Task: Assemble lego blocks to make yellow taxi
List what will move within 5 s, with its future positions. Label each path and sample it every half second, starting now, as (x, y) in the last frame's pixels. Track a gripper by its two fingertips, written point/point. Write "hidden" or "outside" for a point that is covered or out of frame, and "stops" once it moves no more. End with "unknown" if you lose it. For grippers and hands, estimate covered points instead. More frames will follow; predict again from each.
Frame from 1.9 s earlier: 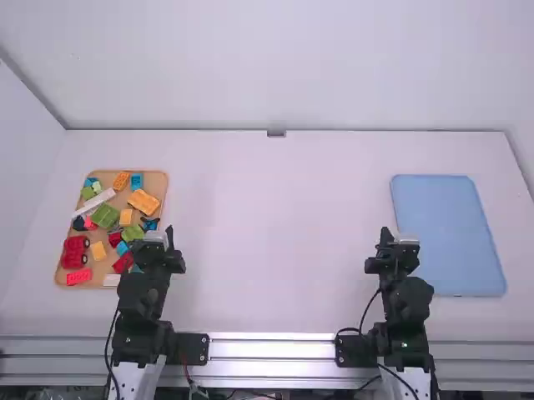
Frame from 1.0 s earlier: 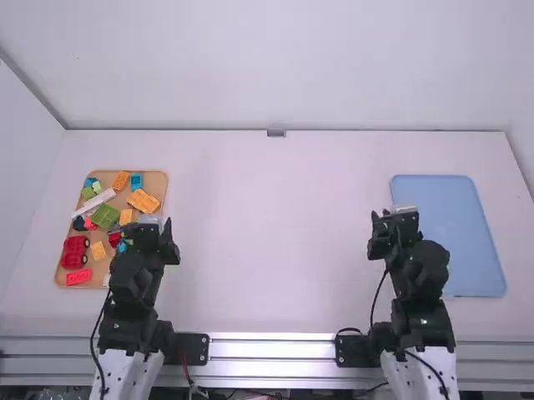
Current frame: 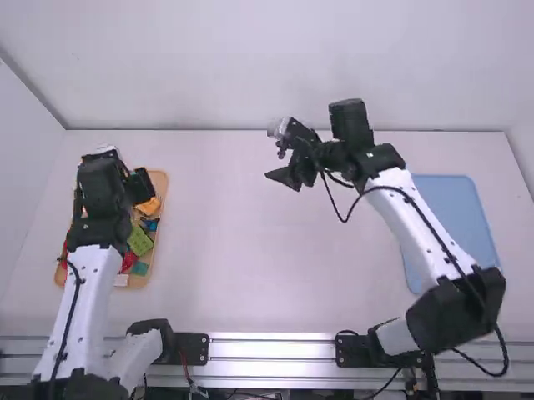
yellow wheeled car base: (143, 202) (143, 202) (143, 202) (143, 202) (143, 202) (143, 202) (143, 202) (144, 202) (144, 202) (137, 196) (169, 180)
robot's left gripper: (111, 184)/(142, 174) (69, 199)/(103, 177) (59, 198)/(93, 174) (116, 182)/(148, 166) (127, 185)/(156, 167) (129, 201)/(155, 180) (140, 218)/(164, 197) (142, 214)/(160, 196) (142, 216)/(157, 200) (140, 214)/(152, 202) (141, 179)/(159, 173)
robot's right gripper: (267, 174)/(277, 145) (231, 176)/(232, 141) (224, 180)/(225, 144) (222, 180)/(224, 145) (231, 172)/(240, 141) (239, 164)/(251, 131) (232, 173)/(244, 139) (232, 169)/(245, 135) (232, 169)/(245, 134) (234, 170)/(247, 136) (248, 166)/(263, 135)

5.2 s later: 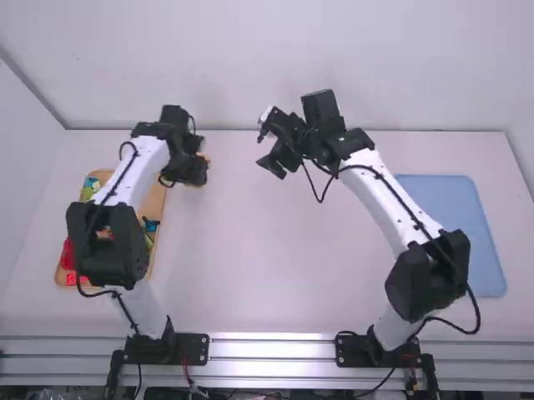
yellow wheeled car base: (194, 172) (259, 218) (261, 243) (258, 247) stops
robot's left gripper: (182, 177)/(200, 180) (245, 216)/(251, 232) (253, 234)/(253, 253) (249, 228)/(251, 258) (181, 170)/(209, 191) (99, 194)/(134, 178) (76, 219)/(105, 190) (37, 245)/(64, 210) (79, 237)/(102, 222) (79, 252)/(99, 242) (87, 260)/(106, 250)
robot's right gripper: (257, 162)/(274, 131) (292, 188)/(309, 152) (294, 198)/(310, 163) (287, 191)/(301, 155) (253, 187)/(262, 148) (216, 189)/(218, 152) (210, 192)/(212, 154) (211, 192)/(212, 153) (210, 183)/(217, 146) (212, 180)/(220, 143) (213, 178)/(222, 142)

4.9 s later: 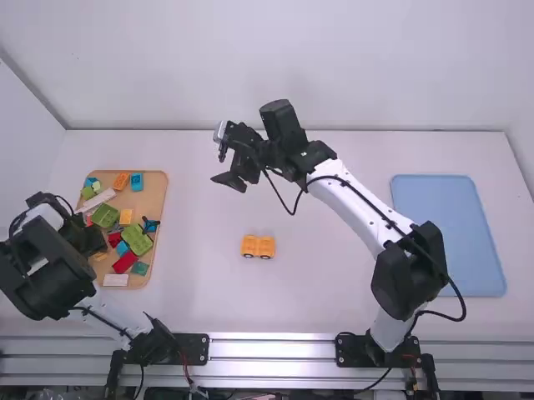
small yellow lego block: (98, 251) (99, 252) (100, 253) hidden (157, 175) (250, 172) (260, 175) (261, 173) (270, 180) (293, 198) (311, 223)
robot's left gripper: (87, 261)/(106, 252) (95, 254)/(111, 246) (98, 256)/(113, 249) (103, 259)/(111, 254) (155, 177)/(164, 180) (253, 169)/(257, 178) (265, 173)/(267, 183) (266, 174)/(267, 184) (265, 168)/(268, 186) (257, 163)/(269, 190) (238, 153)/(261, 173)
robot's right gripper: (213, 178)/(222, 142) (213, 178)/(222, 142) (213, 176)/(222, 140) (215, 174)/(225, 138) (249, 168)/(258, 139) (275, 188)/(271, 163) (273, 185)/(267, 158) (257, 180)/(255, 161) (257, 175)/(256, 165) (269, 160)/(274, 154) (302, 212)/(312, 211)

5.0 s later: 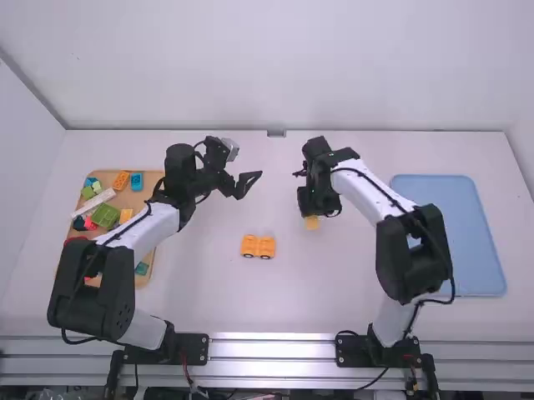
small yellow lego block: (311, 223) (305, 237) (303, 239) (299, 240) (297, 242) (296, 242) (300, 245) (301, 252) stops
robot's left gripper: (238, 153)/(261, 173) (234, 155)/(257, 175) (234, 158)/(257, 178) (234, 159)/(257, 179) (234, 159)/(257, 179) (234, 161)/(257, 180) (234, 162)/(257, 181) (234, 163)/(257, 182) (225, 170)/(249, 188) (241, 206)/(244, 239) (254, 218)/(249, 251)
robot's right gripper: (302, 212)/(312, 211) (299, 228)/(308, 231) (305, 230)/(312, 236) (309, 233)/(314, 240) (304, 239)/(309, 247) (302, 234)/(306, 243) (301, 233)/(307, 251) (312, 220)/(322, 238) (338, 184)/(374, 182) (307, 219)/(311, 192) (301, 244)/(302, 214)

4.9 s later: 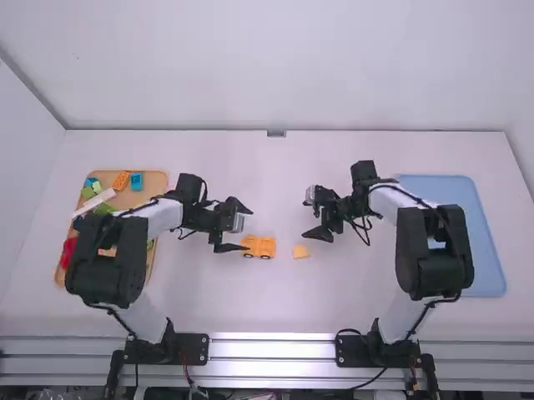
small yellow lego block: (301, 252) (300, 251) (299, 250) (293, 254) (281, 245) (273, 239) (269, 240) stops
robot's left gripper: (253, 215)/(249, 248) (255, 216)/(251, 249) (255, 219)/(251, 252) (254, 219)/(250, 252) (254, 228)/(252, 260) (254, 237)/(253, 256) stops
robot's right gripper: (302, 236)/(303, 206) (299, 262)/(301, 232) (300, 257)/(301, 242) (296, 258)/(296, 250) (286, 239)/(285, 230) (273, 243)/(272, 235) (273, 246)/(273, 237) (270, 245)/(270, 237) (271, 247)/(272, 239) (270, 255)/(270, 232) (276, 240)/(276, 240)

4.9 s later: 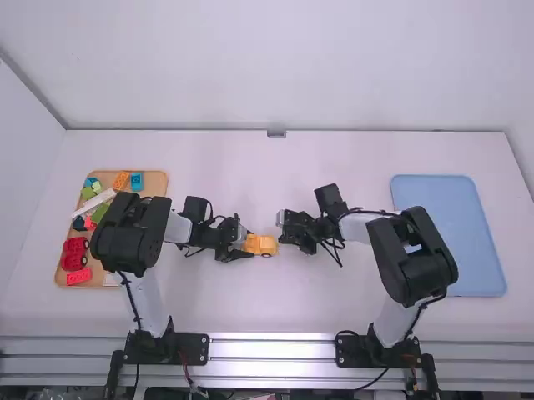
robot's left gripper: (254, 236)/(254, 254) (254, 236)/(254, 254) (254, 236)/(254, 254) (254, 236)/(254, 254) (254, 236)/(254, 254) (255, 233)/(256, 251) (261, 224)/(262, 254) (237, 199)/(245, 231) (149, 168)/(187, 182) (85, 207)/(124, 189) (67, 198)/(105, 179)
robot's right gripper: (278, 240)/(278, 240) (272, 242)/(272, 242) (267, 238)/(267, 238) (260, 242)/(260, 242) (264, 241)/(264, 241) (277, 224)/(277, 223) (282, 220)/(286, 195) (274, 211)/(283, 180) (241, 190)/(247, 154) (207, 194)/(213, 158) (209, 190)/(215, 154)

